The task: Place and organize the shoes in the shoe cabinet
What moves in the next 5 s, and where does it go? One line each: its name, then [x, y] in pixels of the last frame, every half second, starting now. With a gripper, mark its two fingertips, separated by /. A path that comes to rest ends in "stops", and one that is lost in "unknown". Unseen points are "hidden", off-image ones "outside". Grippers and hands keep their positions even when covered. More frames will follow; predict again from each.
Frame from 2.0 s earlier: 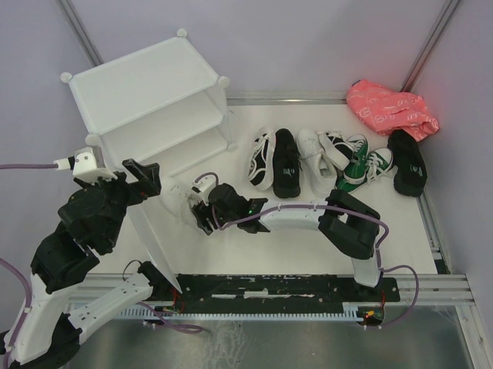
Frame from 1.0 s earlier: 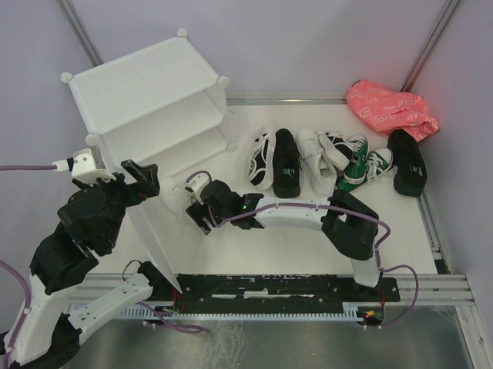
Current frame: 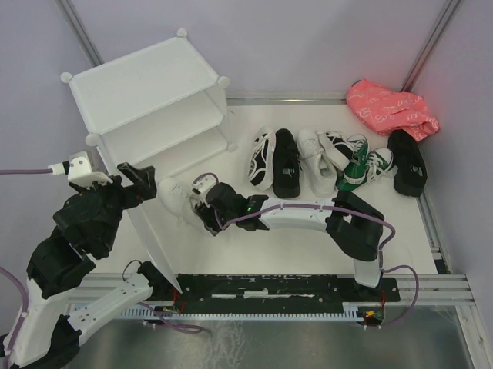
white sneaker: [185, 204] [189, 204] [192, 205] [193, 206] [195, 208] [197, 208] [199, 211] [199, 204] [182, 162] [174, 145] [168, 140]
robot's left gripper: [122, 176]/[152, 167] [121, 176]/[151, 167] [120, 176]/[150, 167] [121, 177]/[150, 169] [119, 179]/[148, 170] [118, 180]/[147, 172] [113, 186]/[142, 176] [109, 181]/[137, 171] [109, 180]/[137, 171] [102, 181]/[130, 171] [97, 182]/[124, 173]
robot's right gripper: [207, 227]/[218, 216] [209, 222]/[218, 213] [207, 209]/[216, 199] [219, 226]/[228, 218] [215, 226]/[234, 209] [210, 212]/[227, 201] [217, 213]/[219, 212] [227, 205]/[227, 205] [210, 164]/[210, 164] [201, 149]/[201, 149] [191, 141]/[191, 141]

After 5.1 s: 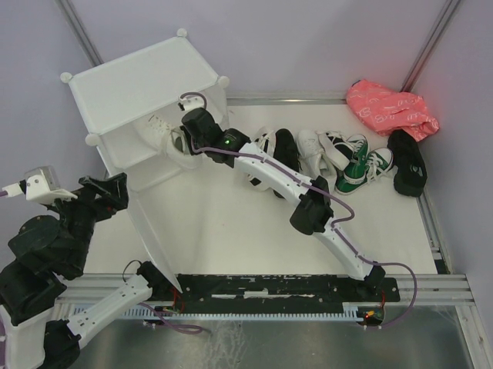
white sneaker: [167, 139] [175, 125] [174, 123] [173, 123] [173, 123] [171, 121] [150, 125] [147, 128] [145, 130] [142, 133] [137, 133]
robot's left gripper: [97, 183]/[124, 173] [92, 183]/[118, 174] [92, 185]/[118, 176] [91, 186]/[117, 177] [92, 187]/[119, 177] [88, 188]/[116, 178] [88, 188]/[116, 177] [87, 189]/[115, 179] [101, 179]/[132, 168] [111, 165]/[141, 154] [117, 161]/[148, 151]
robot's right gripper: [192, 141]/[192, 141] [196, 128]/[196, 128] [172, 118]/[198, 113] [177, 131]/[201, 121] [175, 143]/[196, 130] [179, 144]/[195, 134] [160, 153]/[177, 140] [143, 162]/[162, 149] [146, 160]/[168, 144] [167, 155]/[167, 155] [163, 169]/[163, 169]

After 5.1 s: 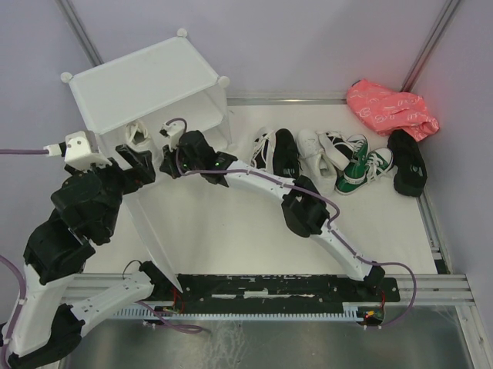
white sneaker: [136, 133] [127, 133] [127, 133] [125, 130] [123, 126] stops
robot's left gripper: [118, 161]/[149, 152] [109, 165]/[139, 154] [116, 165]/[147, 155] [117, 164]/[148, 154] [115, 163]/[146, 154] [117, 163]/[148, 153] [116, 167]/[148, 157] [109, 170]/[140, 160] [118, 175]/[149, 169] stops
robot's right gripper: [160, 170]/[160, 170] [153, 174]/[153, 174] [154, 179]/[154, 179] [137, 164]/[137, 164] [134, 157]/[134, 157] [136, 153]/[136, 153] [164, 176]/[165, 175] [218, 136]/[237, 128] [302, 145]/[327, 141] [303, 174]/[323, 171] [312, 178]/[317, 178]

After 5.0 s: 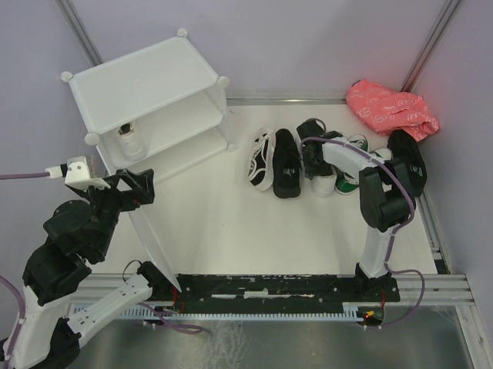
white sneaker: [317, 162] [280, 158] [244, 153] [206, 185] [201, 189] [201, 189] [203, 186] [201, 175] [189, 149] [183, 137] [179, 128]
black sneaker with white laces: [337, 150] [329, 158] [322, 167] stops
robot's left gripper: [120, 175]/[151, 170] [114, 174]/[146, 168] [109, 172]/[140, 165] [107, 173]/[139, 166] [107, 174]/[139, 167] [105, 175]/[137, 167] [101, 176]/[133, 168] [99, 176]/[131, 168] [99, 177]/[131, 169] [95, 175]/[126, 167] [93, 176]/[125, 169]
robot's right gripper: [310, 178]/[319, 178] [317, 174]/[317, 174] [252, 171]/[253, 171] [206, 206]/[212, 201] [202, 202]/[218, 191] [215, 194]/[228, 186] [222, 193]/[224, 192] [224, 175]/[226, 174] [213, 156]/[215, 155] [205, 144]/[207, 143] [190, 132]/[202, 129]

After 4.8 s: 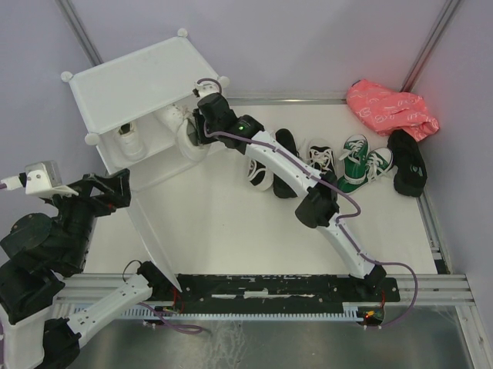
white sneaker: [124, 125] [124, 125] [124, 125] [124, 125] [124, 125] [124, 125] [122, 125] [122, 125] [121, 125] [117, 125] [112, 125]
white sneaker: [180, 131] [178, 126] [178, 125] [178, 125] [178, 124] [174, 123] [159, 125] [155, 128] [155, 129] [152, 125] [152, 125]
robot's right gripper: [197, 135]/[201, 134] [179, 121]/[202, 117] [180, 127]/[204, 119] [187, 152]/[208, 138] [183, 151]/[204, 137] [177, 149]/[196, 137] [158, 152]/[177, 140] [150, 156]/[171, 142] [162, 162]/[181, 147] [148, 146]/[169, 133] [150, 151]/[169, 138]

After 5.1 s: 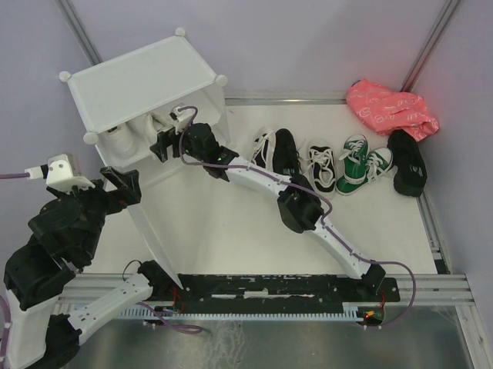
white sneaker: [153, 125] [153, 124] [154, 128] [155, 130] [156, 131] [152, 132] [146, 135] [139, 138] stops
robot's left gripper: [104, 179]/[136, 170] [103, 182]/[135, 173] [104, 182]/[135, 174] [107, 181]/[138, 172] [103, 183]/[134, 174] [96, 181]/[127, 170] [110, 171]/[142, 160] [111, 173]/[142, 162] [111, 175]/[142, 164] [107, 176]/[137, 165] [107, 176]/[137, 165]
robot's right gripper: [150, 150]/[169, 138] [153, 146]/[172, 136] [154, 149]/[175, 138] [161, 156]/[179, 140] [177, 165]/[195, 149] [184, 157]/[197, 146] [156, 164]/[165, 155] [149, 169]/[160, 157] [167, 176]/[181, 161] [143, 157]/[160, 137] [145, 167]/[162, 151]

